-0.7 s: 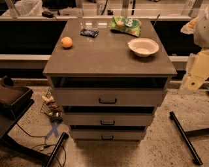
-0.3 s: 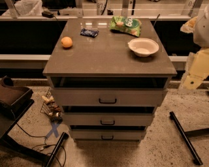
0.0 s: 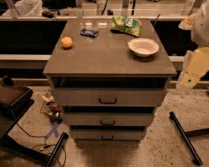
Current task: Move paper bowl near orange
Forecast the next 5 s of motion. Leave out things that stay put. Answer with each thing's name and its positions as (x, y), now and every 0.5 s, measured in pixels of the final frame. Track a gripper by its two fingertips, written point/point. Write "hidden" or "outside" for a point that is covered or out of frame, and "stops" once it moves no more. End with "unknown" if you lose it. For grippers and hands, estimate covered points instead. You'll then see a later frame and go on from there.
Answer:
white paper bowl: (144, 47) (144, 47) (144, 47) (144, 47) (144, 47) (143, 47) (143, 47) (143, 47) (143, 46) (141, 42) (139, 34)
robot gripper with yellow fingers: (179, 26)/(179, 88) (173, 28)/(173, 89) (168, 19)/(168, 79) (163, 5)/(162, 63) (157, 0)/(155, 62) (156, 3)/(150, 58) (153, 9)/(148, 57) (150, 16)/(147, 56) (146, 23)/(146, 56) (143, 33)/(144, 48) (142, 38)/(142, 43)

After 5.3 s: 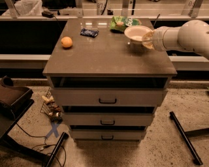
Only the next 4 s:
white paper bowl: (139, 34) (125, 29) (104, 30) (85, 35) (72, 46) (74, 54) (78, 51) (80, 50) (79, 53)
robot gripper with yellow fingers: (142, 38)/(142, 43) (130, 33)/(131, 37) (113, 32)/(114, 37) (95, 37)/(97, 42) (84, 48)/(86, 53) (84, 55)/(86, 60) (87, 56)/(89, 61) (88, 55)/(91, 62) (84, 51)/(91, 64)

